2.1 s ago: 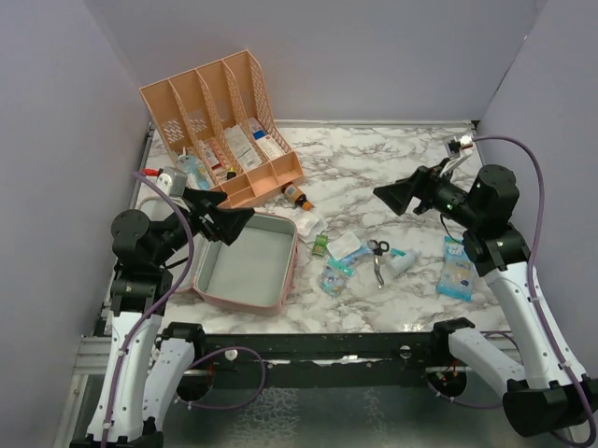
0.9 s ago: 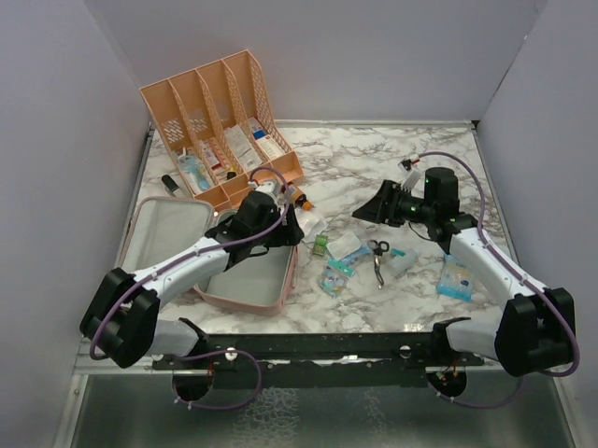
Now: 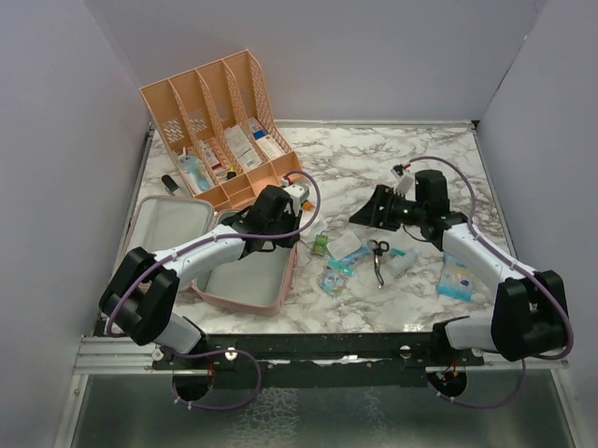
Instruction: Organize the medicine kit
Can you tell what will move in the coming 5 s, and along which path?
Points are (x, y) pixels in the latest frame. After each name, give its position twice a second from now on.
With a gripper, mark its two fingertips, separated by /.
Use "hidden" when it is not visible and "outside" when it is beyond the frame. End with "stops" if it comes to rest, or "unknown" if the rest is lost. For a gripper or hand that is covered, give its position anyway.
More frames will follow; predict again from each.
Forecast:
pink medicine case with lid: (207, 254) (205, 247) (200, 244) stops
brown bottle with orange cap: (297, 196) (297, 196) (297, 196) (297, 196) (297, 196) (298, 196) (302, 191) (307, 194) (309, 201) (309, 207) (295, 210)
robot's left gripper: (296, 236)/(299, 238) (298, 244)/(300, 246) (283, 255)/(287, 261) (273, 226)/(294, 247) (248, 206)/(282, 217) (249, 213)/(282, 219) (255, 216)/(287, 220) (269, 208)/(297, 204) (280, 196)/(301, 191) (297, 196)/(311, 193) (290, 199)/(302, 200)
robot's right gripper: (350, 219)/(363, 222) (343, 223)/(356, 226) (334, 221)/(348, 224) (312, 210)/(329, 209) (291, 200)/(309, 193) (289, 202)/(304, 195) (295, 201)/(305, 197) (298, 190)/(307, 185) (299, 205)/(305, 199) (298, 208)/(302, 202) (298, 216)/(308, 205)

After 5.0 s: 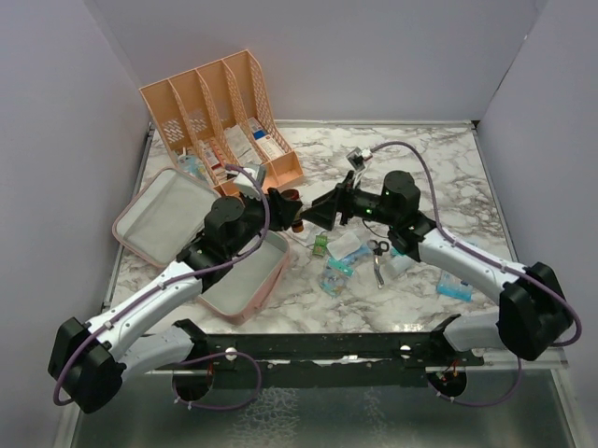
brown bottle with orange cap: (294, 210) hidden hidden hidden hidden hidden hidden (269, 250) stops
robot's left gripper: (287, 198)/(299, 201) (266, 215)/(274, 229) (258, 230)/(261, 244) (256, 236)/(259, 250) (264, 244)/(265, 258) (264, 225)/(272, 254) (253, 219)/(285, 225) (243, 249)/(262, 241) (255, 245)/(265, 240) (265, 243)/(273, 240) (245, 235)/(264, 229)
robot's right gripper: (301, 215)/(312, 203) (318, 216)/(336, 210) (321, 222)/(340, 219) (322, 226)/(340, 224) (323, 228)/(341, 227) (323, 228)/(341, 228) (329, 225)/(348, 224) (332, 233)/(352, 233) (342, 233)/(362, 235) (361, 233)/(381, 239) (392, 243)/(413, 253)

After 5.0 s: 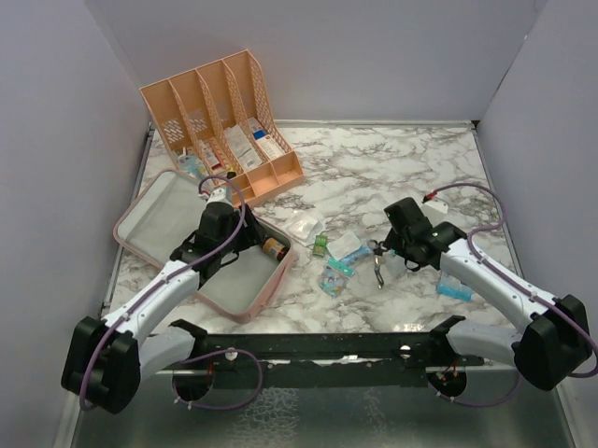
white bottle with teal label: (401, 263) (401, 263) (402, 262) hidden (371, 204) (312, 207) (264, 243) (251, 248) (263, 260) hidden hidden
robot's left gripper: (246, 235)/(264, 229) (231, 200)/(258, 198) (238, 195)/(265, 194) (245, 174)/(270, 169) (239, 166)/(265, 162) (212, 168)/(244, 167) (190, 173)/(223, 167) (174, 179)/(206, 168) stops
robot's right gripper: (392, 243)/(413, 253) (394, 251)/(417, 265) (392, 257)/(408, 266) (391, 241)/(404, 247) (368, 206)/(381, 205) (306, 222)/(315, 216) (260, 262)/(268, 253) (247, 261)/(256, 252) (260, 268)/(269, 258) (261, 269)/(271, 257) (265, 268)/(278, 255)

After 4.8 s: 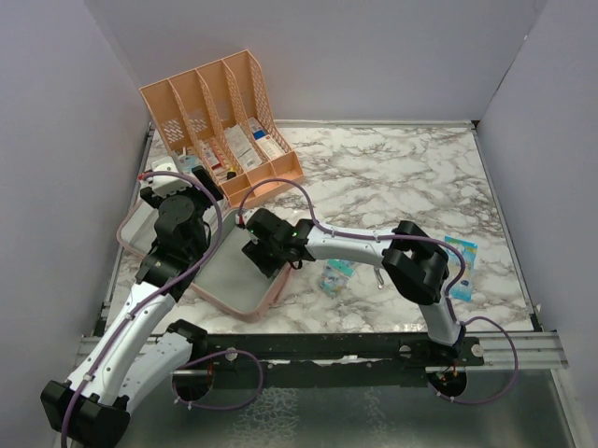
robot's left gripper: (172, 183)/(204, 170) (173, 181)/(204, 169) (169, 177)/(201, 164) (170, 177)/(202, 164) (175, 176)/(207, 164) (204, 175)/(236, 170) (257, 180)/(283, 190) stops
robot's right gripper: (263, 269)/(276, 256) (269, 264)/(285, 251) (260, 255)/(267, 249) (260, 276)/(269, 268) (260, 271)/(270, 263) (292, 241)/(304, 238) (353, 233)/(374, 240) (356, 242)/(377, 250) (360, 238)/(371, 243) (359, 234)/(371, 238) (359, 224)/(360, 224)

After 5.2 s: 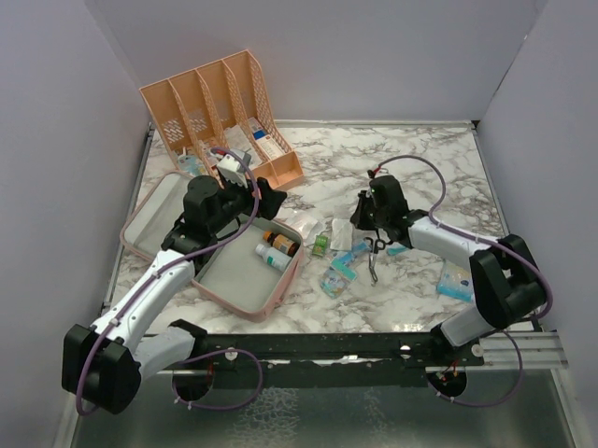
white gauze packet: (342, 232) (321, 227) (282, 250) (252, 275) (253, 285) stops
clear packet with blue contents: (352, 254) (352, 253) (352, 253) (352, 253) (352, 253) (352, 253) (352, 253) (352, 253) (352, 253) (351, 251) (346, 237)
robot's left gripper: (260, 183)/(285, 192) (253, 187)/(280, 193) (209, 157)/(243, 158) (194, 158)/(229, 158) (195, 159)/(231, 159) (195, 160)/(231, 160) (212, 161)/(246, 167) (257, 184)/(283, 197) (260, 182)/(285, 195) (260, 184)/(284, 197) (260, 187)/(285, 196)
robot's right gripper: (352, 219)/(353, 219) (331, 204)/(332, 203) (278, 229)/(278, 229) (249, 265)/(249, 263) (252, 272)/(253, 271) (246, 269)/(255, 257) (271, 240)/(284, 233) (344, 254)/(359, 259) (355, 251)/(368, 259) (357, 254)/(361, 257) (358, 240)/(359, 240)

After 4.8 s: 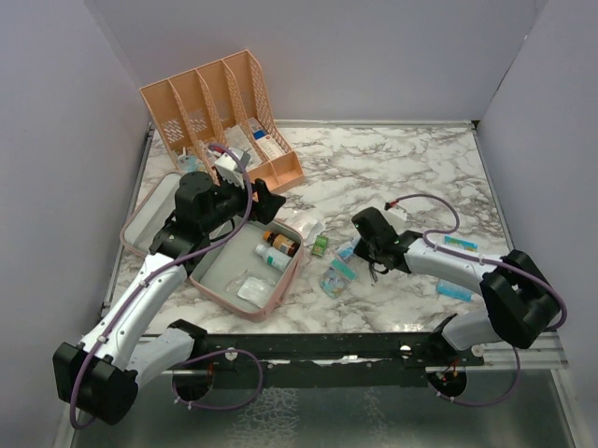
clear packet with blue contents: (350, 249) (340, 218) (293, 228) (262, 252) (250, 284) (250, 285) (250, 287) stops
robot's left gripper: (260, 186)/(284, 197) (264, 195)/(288, 198) (242, 190)/(269, 189) (186, 171)/(221, 167) (153, 160)/(192, 152) (155, 163)/(194, 155) (156, 163)/(195, 155) (160, 164)/(198, 157) (161, 164)/(200, 157) (182, 176)/(217, 170) (239, 250)/(257, 242)
robot's right gripper: (358, 248)/(360, 248) (342, 218)/(344, 218) (299, 227)/(299, 226) (268, 250)/(268, 249) (254, 281)/(254, 280) (252, 289)/(252, 285) (252, 281)/(257, 269) (253, 280)/(254, 278) (255, 287)/(257, 279) (261, 242)/(269, 233) (312, 223)/(323, 223)

